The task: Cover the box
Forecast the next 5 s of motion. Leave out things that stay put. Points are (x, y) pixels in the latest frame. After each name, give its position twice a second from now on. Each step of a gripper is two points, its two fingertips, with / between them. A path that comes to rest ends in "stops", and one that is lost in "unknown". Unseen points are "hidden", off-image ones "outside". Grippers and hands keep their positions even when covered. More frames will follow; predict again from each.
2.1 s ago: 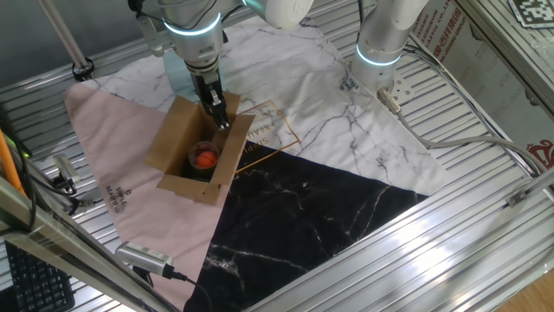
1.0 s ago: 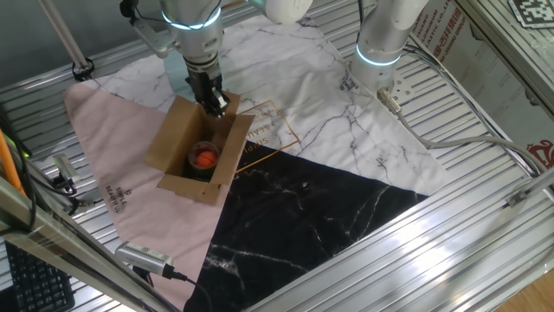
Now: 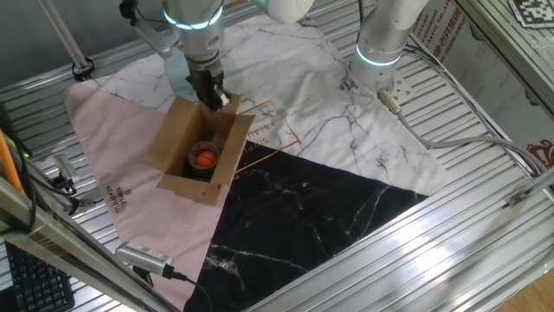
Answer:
gripper: (213, 112)/(213, 112) (217, 96)/(217, 96) (224, 90)/(224, 90) (229, 85)/(229, 85) (229, 82)/(229, 82) (227, 84)/(227, 84) (227, 85)/(227, 85) (226, 87)/(226, 87) stops

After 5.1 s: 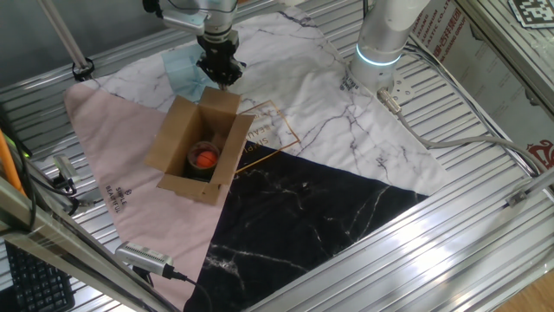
gripper: (224, 90)/(224, 90) (223, 91)/(223, 91) (223, 91)/(223, 91) (220, 91)/(220, 91) (218, 93)/(218, 93) (215, 94)/(215, 94) (214, 98)/(214, 98) (214, 103)/(214, 103) (213, 108)/(213, 108) (212, 111)/(212, 111) (211, 116)/(211, 116)

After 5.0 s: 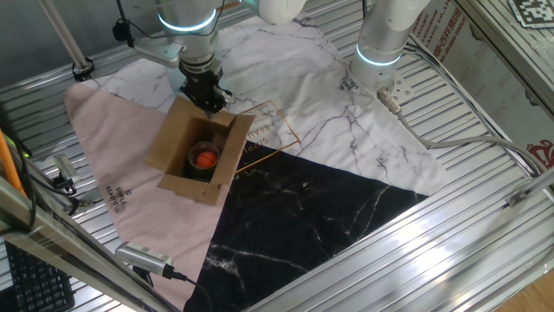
gripper: (211, 116)/(211, 116) (210, 119)/(210, 119) (209, 121)/(209, 121) (208, 123)/(208, 123) stops

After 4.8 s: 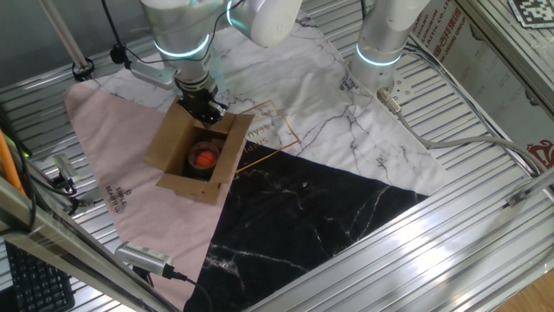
gripper: (208, 126)/(208, 126) (206, 125)/(206, 125) (201, 134)/(201, 134) (191, 144)/(191, 144) (185, 156)/(185, 156) (182, 163)/(182, 163) (179, 170)/(179, 170) stops

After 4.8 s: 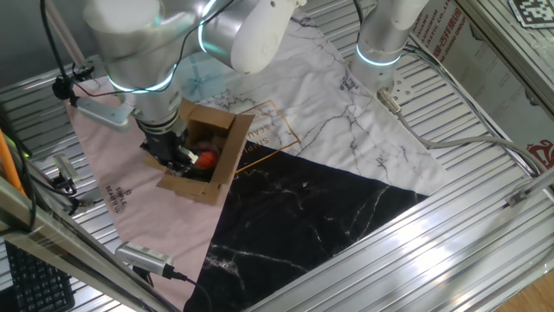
gripper: (178, 173)/(178, 173) (178, 173)/(178, 173) (178, 173)/(178, 173) (175, 178)/(175, 178) (165, 199)/(165, 199) (165, 207)/(165, 207) (167, 206)/(167, 206) stops

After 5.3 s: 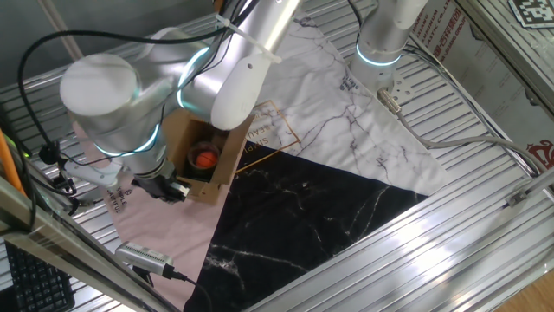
gripper: (171, 200)/(171, 200) (171, 198)/(171, 198) (173, 192)/(173, 192) (175, 185)/(175, 185) (177, 178)/(177, 178) (182, 172)/(182, 172) (185, 168)/(185, 168) (189, 166)/(189, 166) stops

